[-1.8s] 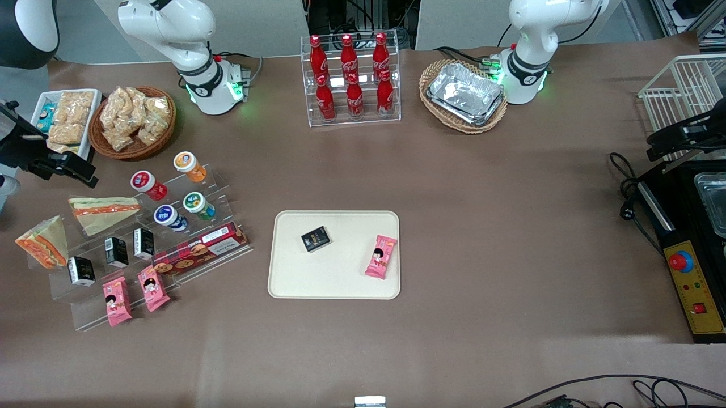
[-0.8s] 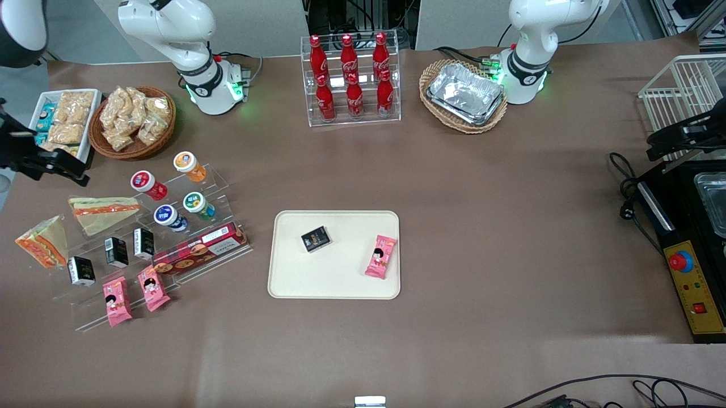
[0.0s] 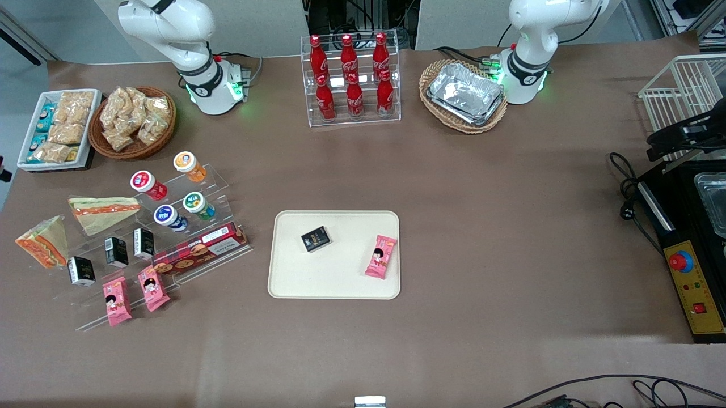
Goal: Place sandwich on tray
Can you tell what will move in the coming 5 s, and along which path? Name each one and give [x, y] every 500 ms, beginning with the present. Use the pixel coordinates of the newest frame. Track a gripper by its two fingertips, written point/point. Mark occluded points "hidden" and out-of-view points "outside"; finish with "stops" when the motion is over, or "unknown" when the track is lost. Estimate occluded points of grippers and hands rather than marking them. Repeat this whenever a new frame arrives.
wrapped triangular sandwich: [43, 243] [43, 243] [43, 243] [43, 243] [43, 243] [43, 243] [39, 236] [32, 226] [25, 215] [83, 201] [164, 194]
gripper: outside/[12, 179] outside outside/[7, 223] outside/[39, 232] [12, 237]/[51, 230] [25, 242]/[60, 236] [41, 245]/[56, 242] [25, 243]/[34, 242] [11, 219]/[19, 219] [81, 203]/[88, 207] [155, 194]/[159, 201]

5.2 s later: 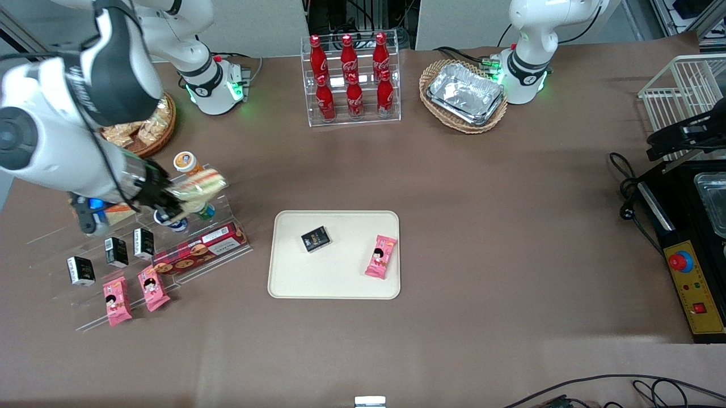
wrapped triangular sandwich: [195, 193] [247, 219] [299, 244] [317, 260] [327, 272] [327, 280] [326, 282] stops
gripper: [181, 196]/[184, 204] [239, 217]/[240, 225] [289, 246]/[288, 253] [305, 264]/[304, 271] [317, 268]/[316, 275] [319, 276]/[318, 282] [319, 273]/[314, 291] [319, 272]/[311, 302] [305, 258]/[302, 292] [240, 247]/[252, 280] [144, 241]/[176, 258]

